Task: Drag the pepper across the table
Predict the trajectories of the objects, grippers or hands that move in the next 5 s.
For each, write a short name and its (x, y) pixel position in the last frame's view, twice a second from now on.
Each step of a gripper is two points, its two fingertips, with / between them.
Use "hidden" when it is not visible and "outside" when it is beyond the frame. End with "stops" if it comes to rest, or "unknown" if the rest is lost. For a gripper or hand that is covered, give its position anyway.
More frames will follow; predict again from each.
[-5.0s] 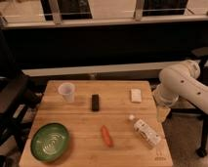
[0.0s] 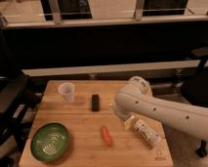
robot's right gripper: (124, 128)/(109, 108) (124, 131)/(107, 112) (124, 130)/(106, 113) (124, 129)/(105, 113) (123, 129)/(105, 114) (123, 130)/(103, 117) (120, 130)/(101, 119) (119, 130)/(99, 121) (118, 130)/(99, 122) stops

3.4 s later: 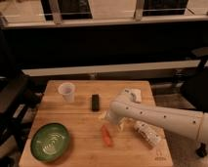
orange-red pepper: (107, 136) (107, 136) (107, 136) (107, 136) (107, 136) (107, 136) (107, 136) (107, 136) (107, 137) (109, 139) (112, 139)
robot's right gripper: (119, 130)/(100, 121) (119, 130)/(99, 122) (119, 130)/(99, 122) (118, 130)/(97, 122) (120, 137)/(99, 129) (120, 142)/(100, 134) (120, 141)/(99, 133) (120, 141)/(100, 133) (117, 140)/(103, 134) (117, 139)/(104, 134) (114, 137)/(112, 136)

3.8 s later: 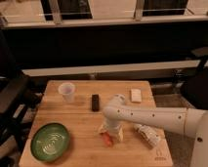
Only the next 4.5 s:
orange-red pepper: (107, 136) (108, 138) (111, 139) (115, 139) (120, 140) (125, 140) (128, 141) (131, 142) (134, 142) (136, 143)
robot's right gripper: (118, 140)/(101, 134) (117, 139)/(103, 134) (114, 138)/(107, 135) (118, 136)/(117, 135) (123, 136)/(121, 135) (125, 136)/(124, 136) (129, 138)/(128, 137) (132, 139)/(131, 138) (135, 140)/(134, 139) (137, 140)/(136, 139)

